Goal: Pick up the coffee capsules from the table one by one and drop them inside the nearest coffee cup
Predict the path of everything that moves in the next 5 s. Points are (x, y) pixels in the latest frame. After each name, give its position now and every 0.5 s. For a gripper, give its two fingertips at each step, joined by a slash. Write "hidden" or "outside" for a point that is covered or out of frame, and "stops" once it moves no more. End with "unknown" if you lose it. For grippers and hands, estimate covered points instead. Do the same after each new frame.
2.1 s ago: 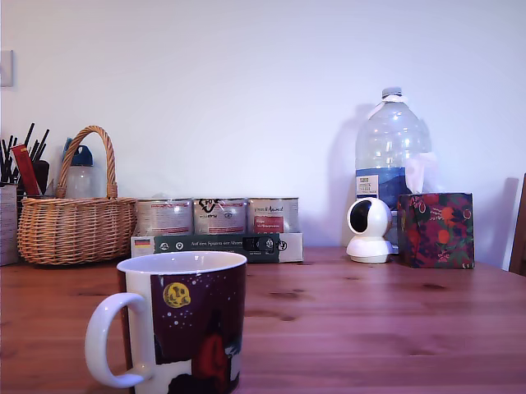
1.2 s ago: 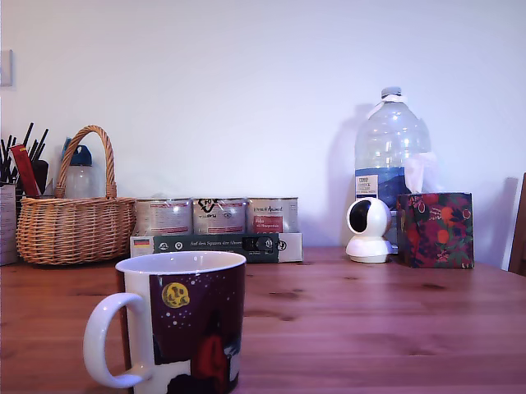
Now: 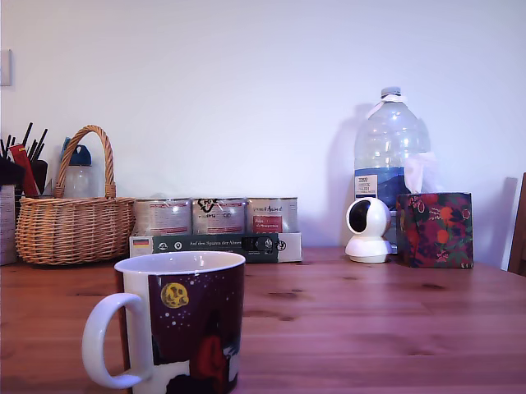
gripper: outside/(18, 176) (30, 222)/(50, 214) (58, 271)/(71, 280) (92, 291)/(107, 302) (132, 314)/(144, 324) (155, 316)/(167, 327) (191, 317)/(202, 329) (195, 316)/(205, 328) (195, 322)/(201, 328) (180, 264)/(186, 264) (156, 216)/(161, 213)

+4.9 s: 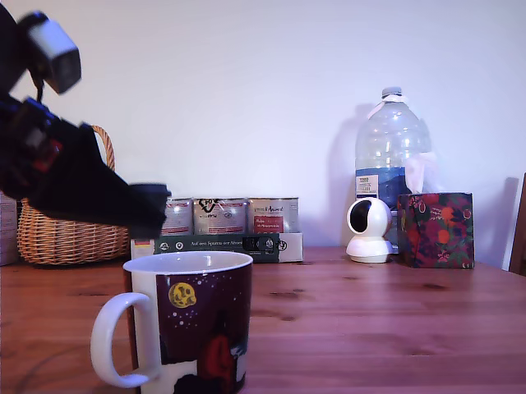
dark blue coffee capsule: (147, 210) (161, 189) (190, 164) (188, 208) (187, 234) (187, 233) hidden hidden hidden hidden hidden
cream coffee capsule: hidden hidden hidden hidden hidden hidden hidden hidden (101, 333) (96, 321) (99, 323)
gripper: (160, 225)/(165, 222) (177, 210)/(182, 205) (199, 184)/(207, 179) (189, 252)/(199, 249) (192, 259)/(202, 256) (191, 260)/(205, 254) (189, 260)/(209, 251) (183, 167)/(188, 163) (157, 179)/(157, 179) (148, 186)/(149, 186) (119, 232)/(119, 232)

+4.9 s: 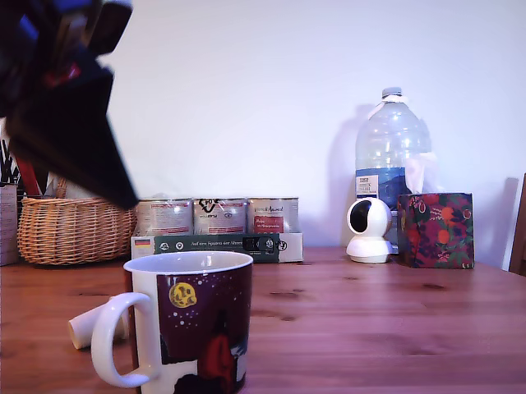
cream coffee capsule: (99, 323) (99, 323) (99, 323) (98, 323) (97, 322) (96, 322) (96, 322) (96, 322) (96, 322) (108, 311) (117, 251)
gripper: (129, 216)/(129, 216) (75, 216)/(75, 216) (43, 243)/(44, 243) (59, 244)/(82, 242) (74, 283)/(106, 294) (66, 288)/(91, 297) (86, 310)/(108, 322) (91, 330)/(113, 342) (97, 329)/(110, 336) (108, 321)/(117, 324) (103, 268)/(114, 267)

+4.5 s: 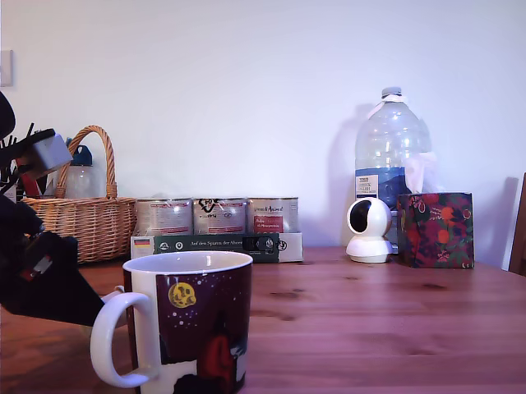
cream coffee capsule: (108, 311) (117, 251) (126, 191) (144, 149) (170, 164) (188, 199) (183, 231) hidden hidden hidden hidden
gripper: (108, 321)/(117, 324) (103, 268)/(114, 267) (104, 177)/(115, 171) (136, 193)/(146, 185) (158, 194)/(168, 187) (175, 228)/(186, 224) (172, 249)/(183, 246) (167, 251)/(184, 247) (158, 250)/(193, 242) (167, 177)/(182, 171) (120, 160)/(120, 160)

